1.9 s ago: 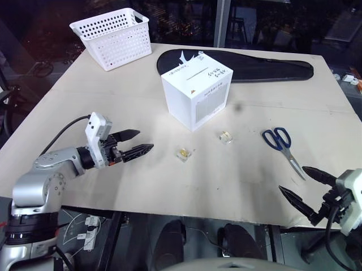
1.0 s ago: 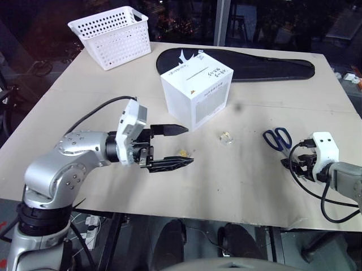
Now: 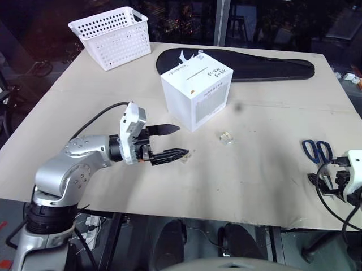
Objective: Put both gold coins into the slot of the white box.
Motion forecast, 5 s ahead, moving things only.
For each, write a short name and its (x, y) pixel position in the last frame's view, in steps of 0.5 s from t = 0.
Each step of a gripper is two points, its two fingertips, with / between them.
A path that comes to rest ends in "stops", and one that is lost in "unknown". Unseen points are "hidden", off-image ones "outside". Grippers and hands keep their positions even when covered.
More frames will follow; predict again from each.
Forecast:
left gripper: (180, 128)/(189, 151) (176, 136)/(182, 152) (171, 143)/(175, 154) (169, 142)/(173, 154) (168, 141)/(173, 152) (167, 141)/(173, 152) (169, 139)/(174, 150) stops
right gripper: (307, 174)/(334, 174) (264, 161)/(285, 153) (221, 147)/(237, 132) (224, 135)/(235, 129) (223, 135)/(231, 131) (223, 135)/(229, 132) (225, 132)/(229, 129) (220, 135)/(228, 129) (221, 134)/(227, 130) (222, 134)/(227, 131) (224, 133)/(226, 131)

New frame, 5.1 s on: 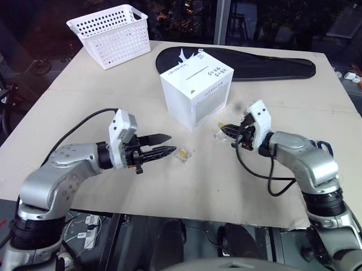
gold coin: (222, 126) (208, 133) (205, 132) (200, 131) (201, 131) (186, 85) (192, 64) (195, 67) hidden hidden hidden
left gripper: (172, 137)/(177, 147) (192, 125)/(193, 129) (197, 124)/(200, 133) (200, 125)/(202, 134) (200, 129)/(201, 132) (185, 84)/(186, 86) (191, 63)/(192, 66) (194, 66)/(195, 68) (186, 64)/(191, 69) (177, 63)/(186, 71) (166, 77)/(176, 89)
right gripper: (221, 129)/(223, 126) (208, 136)/(211, 132) (205, 135)/(208, 130) (200, 136)/(203, 130) (199, 136)/(204, 129) (206, 129)/(218, 103) (243, 111)/(263, 85) (255, 118)/(277, 94) (252, 120)/(272, 96) (248, 123)/(268, 98) (240, 135)/(258, 108)

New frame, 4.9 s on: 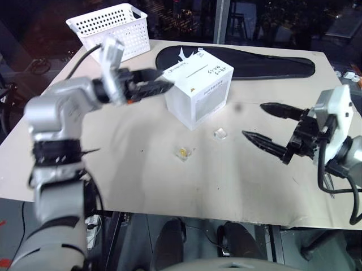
gold coin: (183, 153) (183, 153) (183, 153) (183, 153) (185, 152) (187, 150) (185, 105) (190, 76) (192, 66) (194, 67) (196, 68)
left gripper: (164, 72)/(175, 84) (173, 101)/(179, 111) (181, 130)/(183, 137) (184, 143)/(184, 149) (186, 146)/(185, 151) (186, 148)/(186, 151) (183, 104)/(183, 106) (190, 76)/(191, 78) (192, 67)/(194, 69) (194, 68)/(195, 70) (196, 69)/(197, 71)
right gripper: (242, 132)/(260, 105) (234, 147)/(250, 121) (225, 163)/(239, 137) (222, 169)/(235, 143) (224, 168)/(237, 143) (225, 167)/(239, 142) (225, 166)/(239, 141) (224, 162)/(239, 139) (233, 127)/(254, 105) (235, 120)/(258, 97) (238, 114)/(262, 90)

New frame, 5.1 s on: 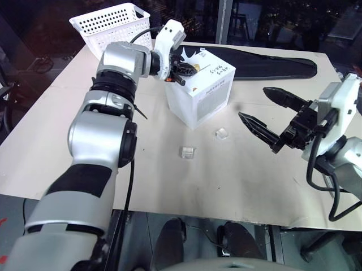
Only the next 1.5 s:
left gripper: (196, 69)/(197, 71) (196, 69)/(198, 72) (196, 61)/(203, 67) (194, 34)/(207, 40)
right gripper: (238, 113)/(263, 89) (238, 114)/(262, 89) (238, 115)/(262, 91) (241, 118)/(265, 96)

